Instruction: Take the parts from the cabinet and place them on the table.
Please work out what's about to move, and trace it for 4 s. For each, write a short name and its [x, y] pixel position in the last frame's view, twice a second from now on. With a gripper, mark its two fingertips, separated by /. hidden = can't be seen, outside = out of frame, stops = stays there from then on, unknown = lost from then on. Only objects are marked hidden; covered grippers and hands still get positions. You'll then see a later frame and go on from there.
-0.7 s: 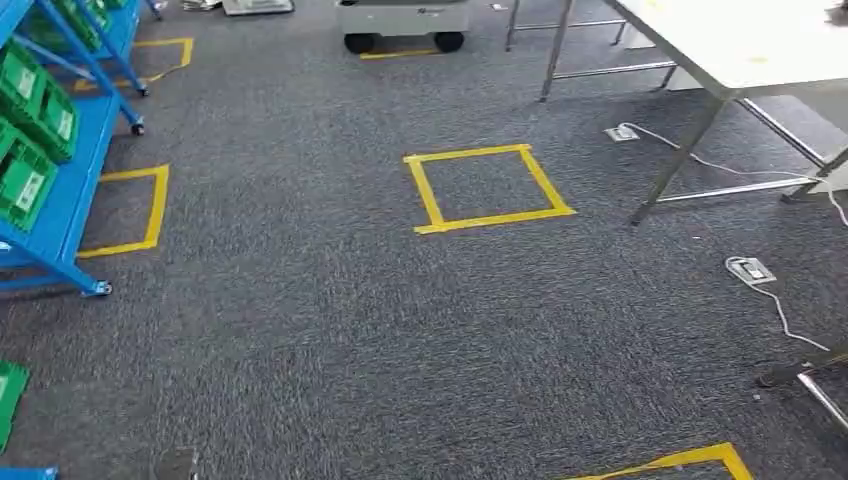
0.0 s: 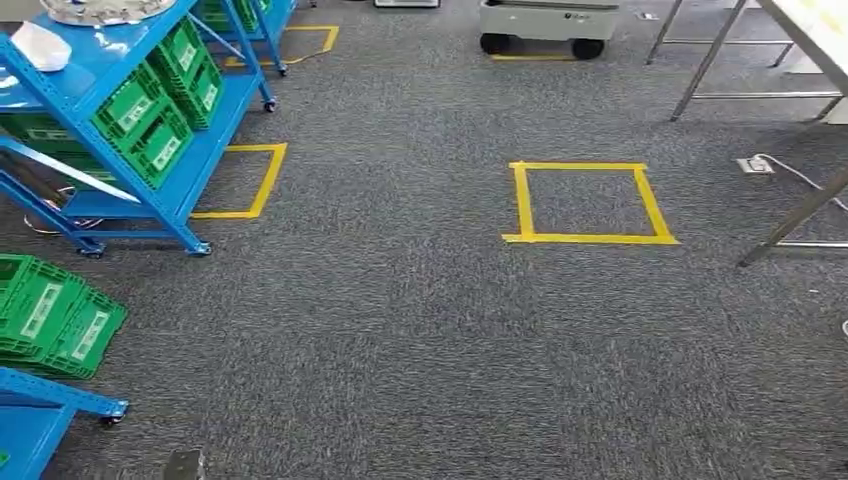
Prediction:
left gripper: [180, 455]/[193, 455] [184, 455]/[197, 455] [188, 455]/[200, 455] [193, 449]/[205, 449] [202, 452]/[214, 452] [206, 450]/[218, 450] stops

